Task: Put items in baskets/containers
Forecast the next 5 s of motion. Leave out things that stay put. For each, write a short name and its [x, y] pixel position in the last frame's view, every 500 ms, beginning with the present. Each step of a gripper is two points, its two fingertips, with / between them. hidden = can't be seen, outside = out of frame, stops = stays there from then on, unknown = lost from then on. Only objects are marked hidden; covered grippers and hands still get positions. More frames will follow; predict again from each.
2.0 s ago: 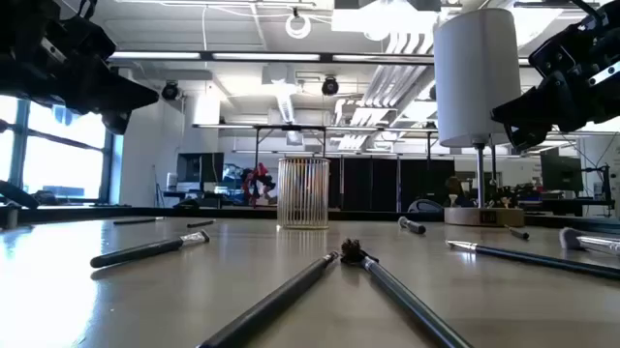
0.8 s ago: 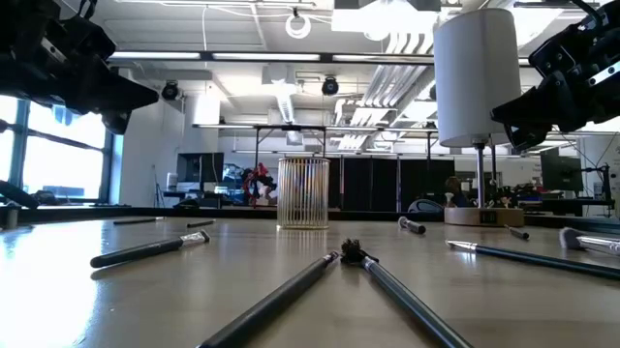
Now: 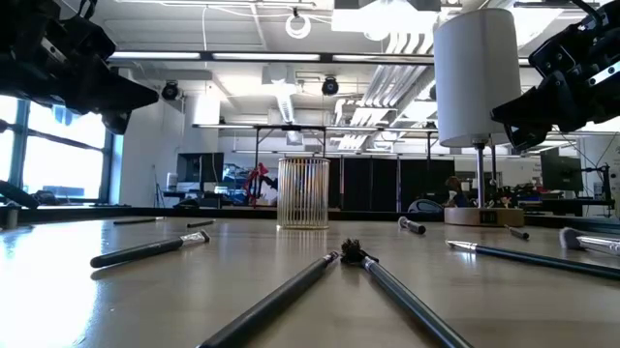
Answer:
robot's left gripper: [157, 100]/[156, 100] [157, 100]/[156, 100] [164, 77]/[164, 77] [206, 72]/[206, 72] [199, 117]/[199, 117] [171, 174]/[185, 175] [159, 210]/[174, 212] [160, 218]/[174, 219] [158, 218]/[173, 219] [160, 219]/[174, 220] [170, 219]/[171, 219]

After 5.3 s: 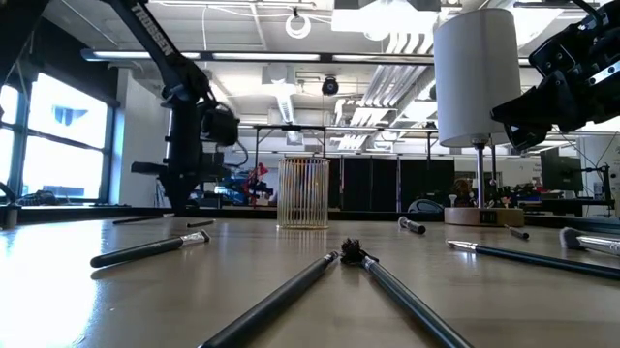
thin black makeup brush: [144, 218] [155, 218] [166, 218] [174, 217] [166, 217] [165, 217] [165, 217] [164, 216] [163, 215] [167, 207] [174, 195]
robot's left gripper: [180, 212]/[180, 212] [225, 151]/[225, 151] [235, 136]/[235, 136] [214, 160]/[217, 159] [191, 203]/[205, 202] [186, 217]/[199, 218] [188, 220]/[200, 220] [192, 221]/[200, 220] [198, 220]/[199, 220] [195, 213]/[195, 213] [208, 177]/[208, 177]

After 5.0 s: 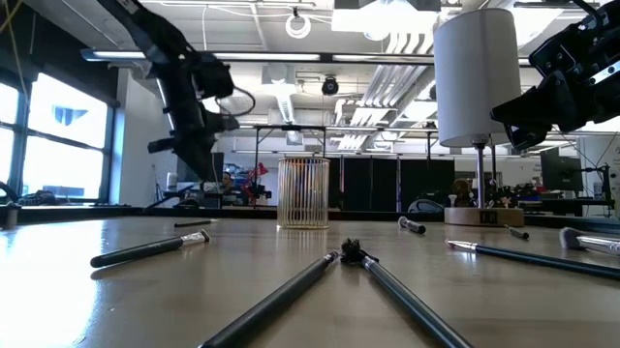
thin black makeup brush: [174, 195] [217, 140] [275, 101] [310, 133] [308, 177] [303, 193] stops
black brush with silver ferrule: [269, 305] [269, 305] [269, 305] [269, 305] [269, 305] [269, 305] [269, 305] [271, 305] [278, 305] [287, 305] [286, 305]
robot's left gripper: [208, 177]/[208, 177] [246, 116]/[246, 116] [291, 49]/[291, 49] [320, 104]/[320, 104] [330, 123]/[333, 121] [308, 73]/[317, 68] [249, 71]/[250, 71] [202, 117]/[202, 117] [147, 137]/[147, 137] [168, 92]/[168, 92] [155, 100]/[155, 100]
robot's right gripper: [494, 113]/[493, 114] [494, 113]/[493, 114] [494, 113]/[493, 114] [494, 113]/[493, 114] [494, 113]/[493, 114] [494, 113]/[493, 114] [491, 114]/[491, 115] [488, 111]/[488, 111] [413, 33]/[413, 33] [343, 75]/[343, 75] [375, 163]/[380, 163]

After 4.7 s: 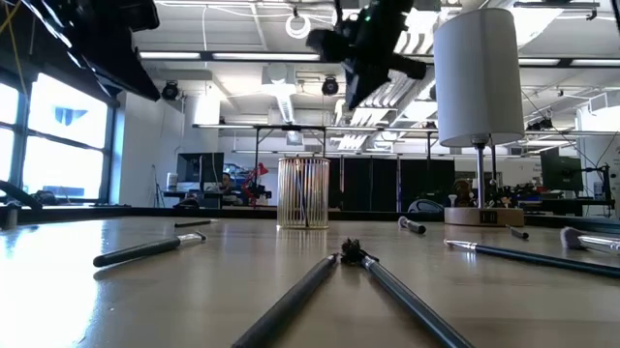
thick fluffy makeup brush: [412, 225] [412, 225] [414, 225] [414, 220] [362, 170] [296, 109] [297, 144] [297, 181] stops
robot's left gripper: [159, 97]/[159, 97] [154, 99]/[154, 99] [154, 99]/[154, 99] [154, 99]/[154, 99] [160, 97]/[160, 97] [163, 97]/[163, 97] [166, 99]/[165, 96] [184, 100]/[186, 90] [103, 130]/[123, 126] outside/[23, 199] outside/[4, 243]
robot's right gripper: [354, 110]/[354, 110] [392, 187]/[402, 186] [408, 226]/[422, 225] [412, 226]/[413, 226] [357, 88]/[357, 88] [290, 82]/[291, 82] [286, 112]/[290, 112] [311, 87]/[322, 88] [432, 117]/[437, 120] [462, 132]/[463, 137] [453, 125]/[454, 128]

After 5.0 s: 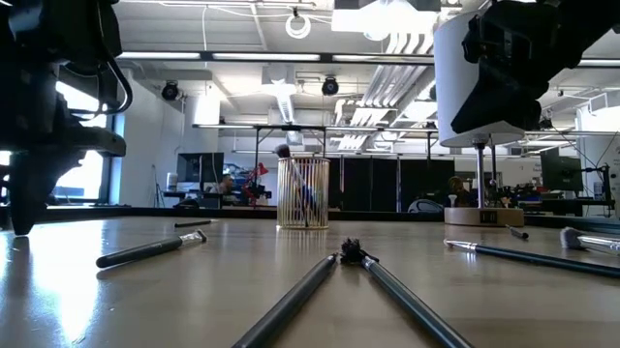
long slim black makeup brush: hidden hidden hidden [122, 180] [269, 76] [312, 109] [316, 144] [313, 175] [312, 182] stops
robot's left gripper: outside/[4, 243] outside outside [165, 152]/[165, 151] [285, 30]/[285, 30] [318, 76]/[318, 76] [330, 115]/[331, 114] [322, 108]/[329, 104] [244, 84]/[244, 84] [171, 94]/[171, 94] [166, 93]/[166, 93]
robot's right gripper: [453, 125]/[454, 128] [449, 122]/[450, 125] [447, 119]/[448, 122] [452, 122]/[452, 124] [454, 120]/[454, 121] [443, 105]/[443, 106] [420, 73]/[420, 74] [425, 95]/[426, 95] [398, 100]/[398, 100] [488, 171]/[492, 171] [515, 220]/[535, 217]

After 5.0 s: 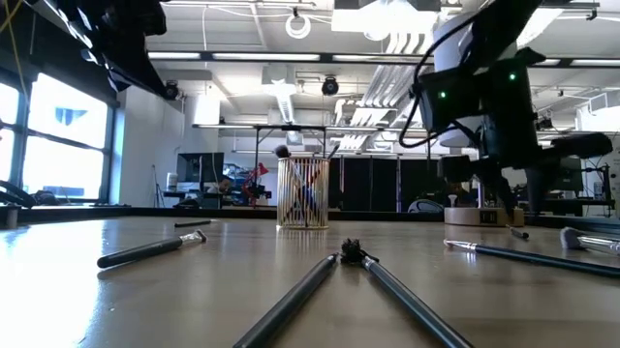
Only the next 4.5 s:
small black makeup brush: [517, 233] [517, 233] [518, 233] [520, 233] [522, 232] [491, 203] [411, 130] [376, 135] [341, 140] [306, 145]
robot's left gripper: [166, 93]/[166, 93] [167, 94]/[167, 94] [168, 95]/[168, 95] [168, 95]/[168, 95] [168, 95]/[168, 95] [168, 95]/[168, 95] [168, 95]/[168, 95] [174, 91]/[174, 91] [173, 91]/[173, 91] [180, 89]/[180, 89]
robot's right gripper: [515, 220]/[535, 217] [514, 238]/[534, 237] [510, 237]/[529, 236] [500, 227]/[518, 226] [506, 238]/[514, 238] [483, 222]/[483, 222] [386, 105]/[386, 105] [337, 53]/[337, 53] [295, 79]/[295, 79] [290, 113]/[291, 113]

